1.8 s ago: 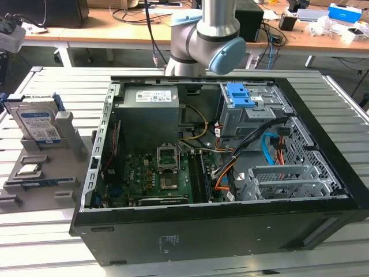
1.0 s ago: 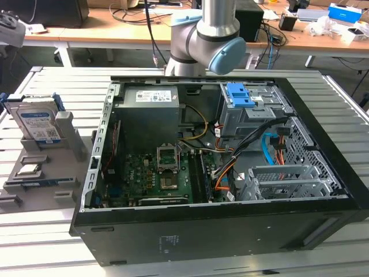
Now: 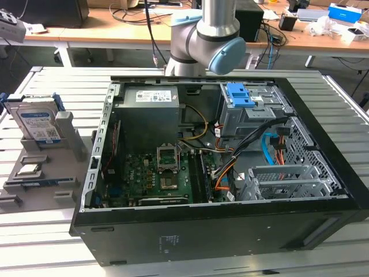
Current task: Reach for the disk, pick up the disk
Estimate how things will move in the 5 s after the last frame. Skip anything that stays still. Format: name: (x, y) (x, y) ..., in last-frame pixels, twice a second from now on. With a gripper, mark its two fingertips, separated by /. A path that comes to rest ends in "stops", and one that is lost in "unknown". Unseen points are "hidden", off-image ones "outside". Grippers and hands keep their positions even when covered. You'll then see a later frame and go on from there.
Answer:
gripper: outside outside outside outside (1, 104)/outside (6, 97)/outside (11, 90)/(2, 102) (14, 92)/(6, 103) (18, 95)/(10, 106) (21, 98)/(14, 109) (23, 102)/(16, 113)

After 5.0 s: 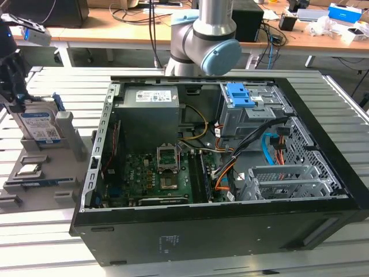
hard disk in blue caddy: (40, 121) (40, 121) (40, 121) (40, 121) (41, 121) (41, 121) (41, 121) (41, 120) (40, 118) (38, 115) (36, 111)
gripper: (23, 102)/(16, 113) (26, 108)/(20, 119) (26, 109)/(21, 121) (27, 110)/(21, 121) (26, 112)/(22, 120) (26, 112)/(22, 120) (26, 112)/(22, 120) (26, 112)/(22, 120) (24, 109)/(20, 117) (22, 105)/(18, 113) (19, 100)/(15, 108)

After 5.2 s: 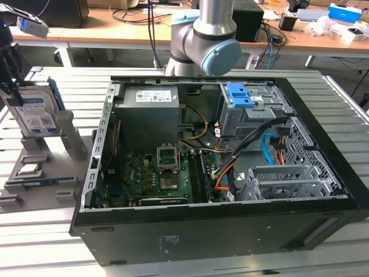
hard disk in blue caddy: (35, 109) (32, 100) (29, 94) (27, 87) (24, 80) (19, 70) (15, 60) (11, 49) (5, 38) (3, 31) (3, 27)
gripper: (18, 98)/(14, 106) (14, 90)/(9, 98) (11, 85)/(6, 92) (7, 76)/(1, 83) (3, 68)/outside outside outside outside outside outside outside

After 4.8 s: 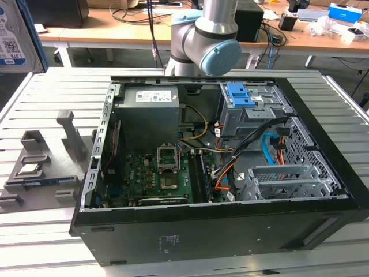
hard disk in blue caddy: (1, 27) (5, 27) (12, 27) (25, 28) (37, 28) (48, 28) (57, 29) (65, 29) (73, 29) (82, 30) (92, 30)
gripper: outside outside outside outside (8, 14)/(2, 20) (23, 14)/(17, 20) (33, 14)/(28, 20) (41, 14)/(36, 20) (49, 15)/(45, 20) (57, 15)/(53, 21) (67, 15)/(64, 21)

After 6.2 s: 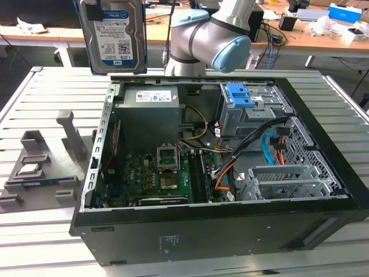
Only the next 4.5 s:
hard disk in blue caddy: (115, 31) (128, 31) (138, 31) (144, 31) (149, 32) (155, 32) (160, 32) (166, 32) (172, 32) (175, 32)
gripper: (93, 16)/(91, 22) (104, 16)/(103, 22) (117, 16)/(116, 22) (123, 17)/(122, 23) (128, 17)/(128, 23) (137, 17)/(137, 23) (152, 17)/(153, 23) (156, 16)/(156, 23) stops

